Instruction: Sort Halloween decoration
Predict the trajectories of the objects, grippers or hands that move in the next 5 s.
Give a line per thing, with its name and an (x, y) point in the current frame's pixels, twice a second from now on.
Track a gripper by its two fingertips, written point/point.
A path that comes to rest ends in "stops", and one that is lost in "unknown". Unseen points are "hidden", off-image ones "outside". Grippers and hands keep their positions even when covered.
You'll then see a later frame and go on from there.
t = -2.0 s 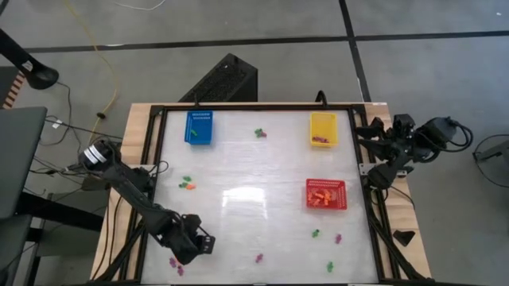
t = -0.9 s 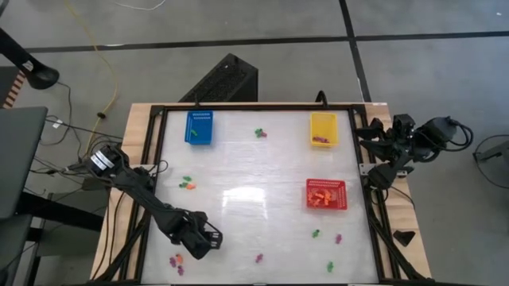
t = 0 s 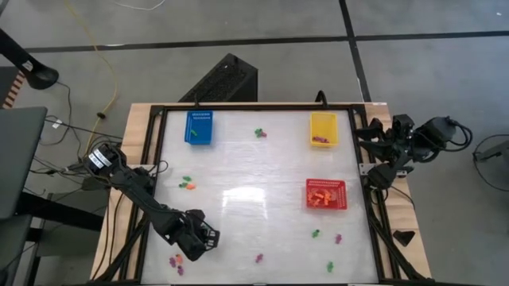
robot's left gripper: (207, 238)/(207, 238) (216, 243)/(218, 245) (199, 209)/(199, 218) (205, 218)/(202, 227) (206, 220)/(204, 229) (205, 224)/(204, 228) (205, 221)/(205, 221) (225, 182)/(225, 183) (215, 133)/(215, 133) (207, 137)/(207, 137) (214, 128)/(215, 129)
robot's right gripper: (355, 145)/(348, 134) (355, 146)/(348, 134) (355, 145)/(348, 134) (354, 143)/(348, 133) (354, 143)/(348, 133) (355, 140)/(349, 130) (355, 139)/(349, 130) (354, 137)/(349, 127) (355, 136)/(350, 127) (352, 138)/(348, 128) (329, 138)/(334, 127)

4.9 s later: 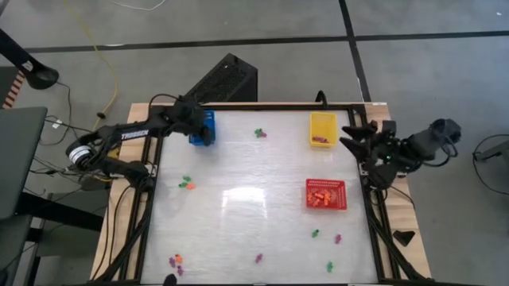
robot's left gripper: (214, 131)/(215, 131) (216, 125)/(219, 128) (219, 128)/(221, 133) (224, 138)/(225, 142) (225, 138)/(227, 142) (226, 141)/(228, 145) (227, 144)/(229, 148) stops
robot's right gripper: (335, 138)/(338, 128) (284, 146)/(292, 136) (265, 143)/(273, 132) (258, 140)/(266, 130) (265, 136)/(267, 133) (264, 133)/(265, 132) (290, 125)/(292, 124) (317, 129)/(318, 129) (293, 124)/(302, 120) (267, 135)/(276, 131) (254, 131)/(264, 126)

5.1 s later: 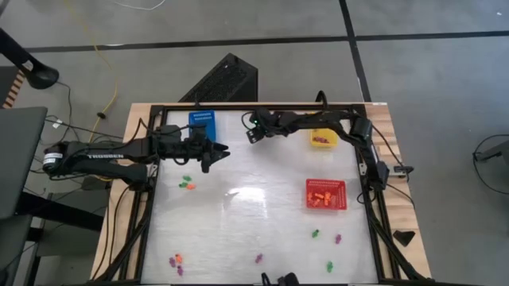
robot's left gripper: (228, 149)/(230, 153) (229, 157)/(230, 162) (229, 159)/(230, 164) (215, 133)/(214, 139) (216, 141)/(216, 146) (222, 145)/(222, 149) (224, 145)/(225, 149) (226, 144)/(227, 149) (228, 141)/(229, 145) (226, 150)/(230, 154) (244, 140)/(247, 145)
robot's right gripper: (256, 131)/(267, 127) (259, 136)/(260, 135) (250, 126)/(250, 126) (236, 147)/(240, 142) (249, 142)/(252, 135) (250, 146)/(253, 138) (251, 143)/(253, 135) (251, 143)/(252, 135) (252, 145)/(252, 140) (269, 130)/(270, 126) (305, 123)/(310, 118)

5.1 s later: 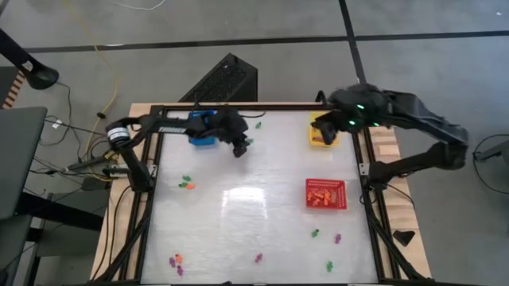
green toy figure: (249, 141) (249, 141) hidden hidden hidden hidden (204, 129) stops
robot's left gripper: (247, 138)/(250, 144) (245, 139)/(246, 146) (250, 136)/(252, 144) (243, 144)/(243, 144) (228, 116)/(228, 116) (208, 122)/(211, 124) (236, 122)/(243, 126) (253, 125)/(259, 129) (255, 124)/(262, 129) (255, 130)/(255, 131) (260, 131)/(260, 131)
robot's right gripper: (311, 124)/(315, 120) (319, 137)/(324, 133) (316, 144)/(321, 140) (318, 152)/(322, 147) (328, 140)/(333, 135) (328, 139)/(334, 133) (328, 142)/(333, 137) (328, 152)/(333, 147) (330, 162)/(335, 157) stops

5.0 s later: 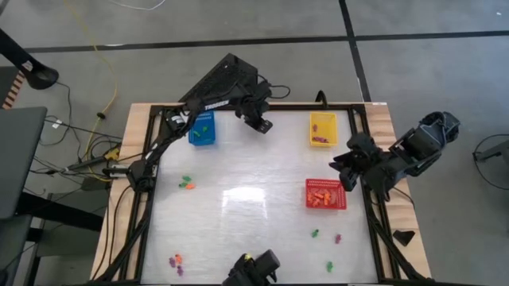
robot's left gripper: (260, 131)/(260, 131) (258, 122)/(265, 126) (259, 120)/(266, 124) (259, 123)/(266, 125) (265, 122)/(268, 123) (271, 118)/(272, 119) (253, 122)/(253, 123) (238, 151)/(238, 151) stops
robot's right gripper: (331, 165)/(336, 159) (332, 168)/(336, 162) (333, 168)/(336, 162) (333, 168)/(337, 162) (333, 168)/(337, 162) (328, 152)/(332, 146) (280, 132)/(285, 129) (261, 115)/(269, 111) (258, 114)/(265, 111) (265, 117)/(271, 116) (264, 118)/(267, 117)

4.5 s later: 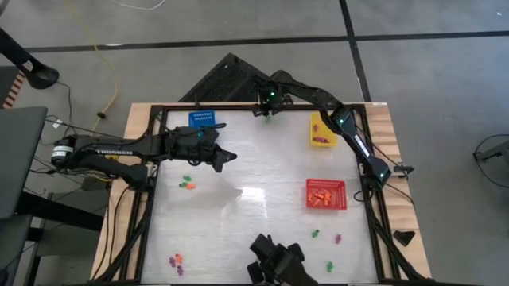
green toy figure: (268, 120) hidden hidden (277, 136) (286, 143) (286, 143) hidden hidden hidden hidden hidden
robot's right gripper: (265, 117)/(271, 116) (264, 118)/(267, 117) (270, 129)/(271, 128) (277, 144)/(278, 144) (269, 144)/(272, 141) (276, 135)/(285, 132) (280, 144)/(288, 144) (282, 146)/(287, 147) (281, 145)/(281, 145) (275, 146)/(275, 146) (268, 155)/(280, 155)

